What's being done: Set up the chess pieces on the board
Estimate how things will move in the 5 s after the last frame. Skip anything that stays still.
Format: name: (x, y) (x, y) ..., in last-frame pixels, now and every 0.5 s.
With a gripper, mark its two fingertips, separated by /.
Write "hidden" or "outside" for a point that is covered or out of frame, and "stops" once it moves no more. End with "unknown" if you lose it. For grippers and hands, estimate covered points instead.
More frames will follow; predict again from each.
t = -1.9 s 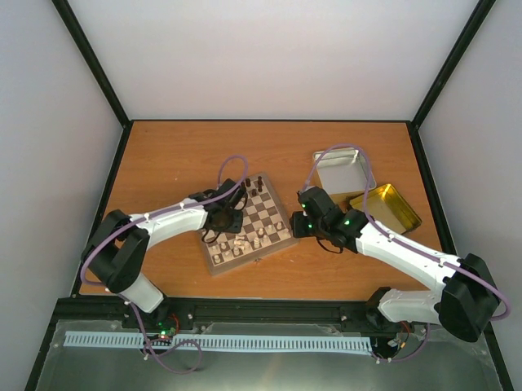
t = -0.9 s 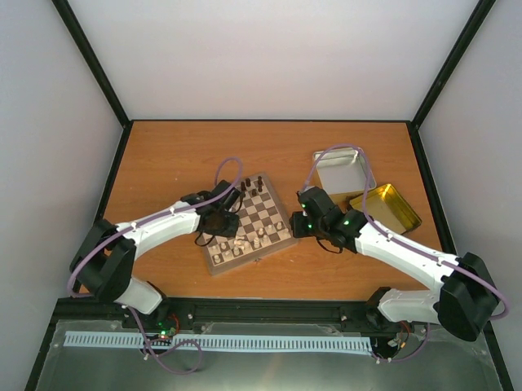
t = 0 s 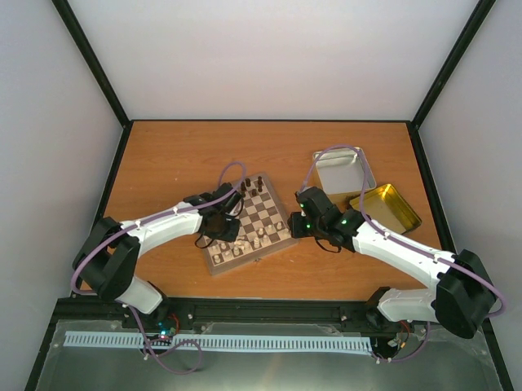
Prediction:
robot's left gripper: (227, 234)/(233, 235) (228, 232)/(230, 233) (244, 225)/(247, 226) (250, 231)/(253, 233) (248, 233)/(254, 235) (244, 221)/(256, 226) (234, 215)/(245, 222) (231, 229)/(241, 234) (233, 233)/(242, 238) (231, 234)/(238, 238) (229, 233)/(237, 238)

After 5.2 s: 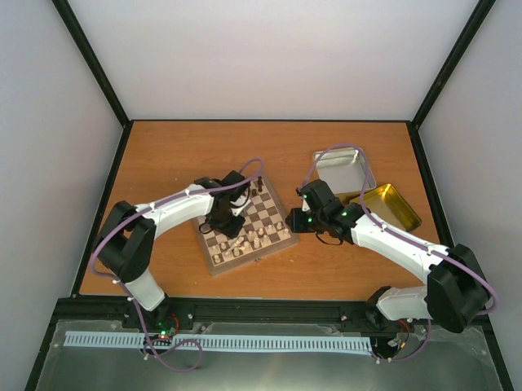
white pawn: (236, 244) (236, 244) (236, 244) hidden hidden hidden (248, 195) (243, 186) (242, 187) (242, 189) (245, 201)
white knight: (240, 239) (240, 239) hidden hidden hidden hidden hidden hidden hidden hidden (217, 186)
robot's left gripper: (228, 231)/(237, 236) (234, 231)/(244, 236) (235, 236)/(243, 240) (236, 239)/(242, 242) (233, 230)/(237, 232) (236, 204)/(240, 205) (245, 184)/(248, 182) (238, 176)/(240, 174) (237, 177)/(239, 175) (237, 180)/(238, 178) (211, 181)/(214, 179)
robot's right gripper: (286, 221)/(295, 221) (286, 221)/(295, 221) (286, 221)/(295, 221) (286, 221)/(295, 221) (284, 219)/(293, 219) (272, 215)/(284, 215) (252, 198)/(261, 197) (245, 197)/(250, 196) (245, 194)/(247, 193) (245, 195)/(246, 195) (248, 205)/(250, 205)

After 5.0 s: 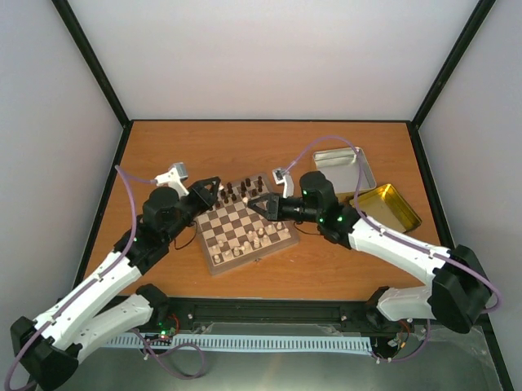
white pawn: (245, 201) hidden hidden hidden hidden hidden hidden hidden (233, 242) stops
white knight: (221, 187) (176, 179) (167, 190) (164, 191) (164, 191) (164, 191) (164, 191) (164, 191) (164, 191) (174, 192) (217, 189)
robot's left gripper: (215, 181)/(217, 179) (175, 181)/(180, 180) (166, 192)/(172, 191) (163, 194)/(169, 193) (163, 194)/(169, 193) (163, 194)/(169, 193) (163, 194)/(169, 193) (163, 194)/(169, 193) (163, 194)/(169, 193) (171, 194)/(177, 194) (218, 193)/(222, 193)
robot's right gripper: (248, 204)/(250, 204) (244, 221)/(246, 220) (232, 233)/(234, 232) (236, 242)/(238, 241) (233, 246)/(237, 244) (230, 244)/(235, 241) (230, 247)/(235, 244) (230, 244)/(233, 242) (227, 242)/(235, 237) (232, 228)/(241, 223) (240, 218)/(254, 208)

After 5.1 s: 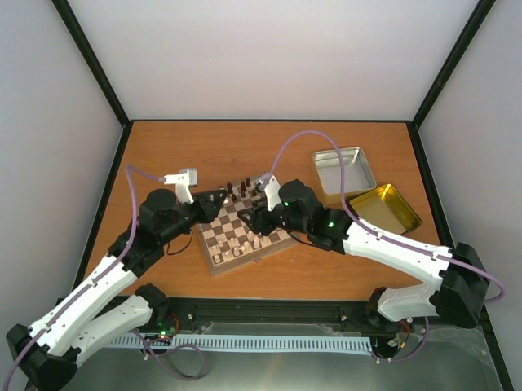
white knight: (222, 188) (233, 191) (232, 189) (241, 197) (247, 205) hidden hidden hidden hidden hidden hidden
robot's left gripper: (222, 192)/(225, 192) (230, 185)/(232, 183) (230, 189)/(235, 185) (232, 191)/(244, 191) (239, 201)/(245, 202) (242, 199)/(244, 199) (252, 200)/(255, 202) (278, 238)/(282, 241) (278, 237)/(282, 240) (275, 235)/(279, 239) (275, 233)/(281, 237)
robot's right gripper: (238, 214)/(252, 204) (227, 198)/(238, 190) (230, 192)/(234, 189) (241, 205)/(244, 200) (242, 208)/(245, 202) (239, 214)/(250, 196) (275, 210)/(294, 204) (305, 212)/(323, 218) stops

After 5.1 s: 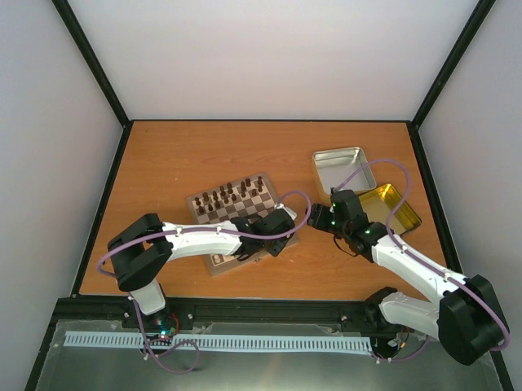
robot's left gripper: (275, 232)/(281, 237) (275, 225)/(284, 231) (234, 210)/(252, 218) (235, 240)/(240, 242) (236, 245)/(242, 248) (232, 232)/(240, 234) (202, 214)/(213, 213) (189, 213)/(202, 210) stops
robot's right gripper: (307, 210)/(325, 216) (305, 210)/(323, 216) (304, 211)/(321, 217) (304, 215)/(320, 221) (303, 217)/(319, 222) (286, 213)/(303, 215) (236, 245)/(259, 238) (221, 254)/(246, 250) (218, 256)/(244, 253) stops

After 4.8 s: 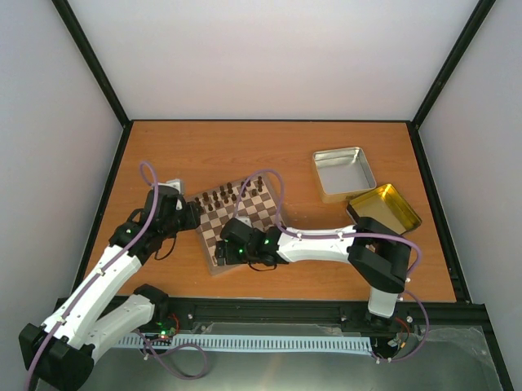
robot's left gripper: (186, 211)/(199, 208) (185, 211)/(199, 208) (185, 211)/(199, 208) (185, 211)/(199, 208) (185, 210)/(199, 208) (185, 210)/(199, 208) (185, 210)/(199, 208) (187, 211)/(202, 208) (213, 226)/(224, 222) (224, 227)/(228, 222) (227, 222)/(229, 220)
robot's right gripper: (215, 254)/(242, 252) (211, 251)/(238, 249) (213, 249)/(239, 247) (225, 239)/(244, 238) (240, 245)/(253, 242) (241, 242)/(251, 240) (242, 241)/(249, 240) (243, 237)/(248, 235) (239, 224)/(245, 224) (238, 218)/(244, 219) (236, 218)/(242, 219)

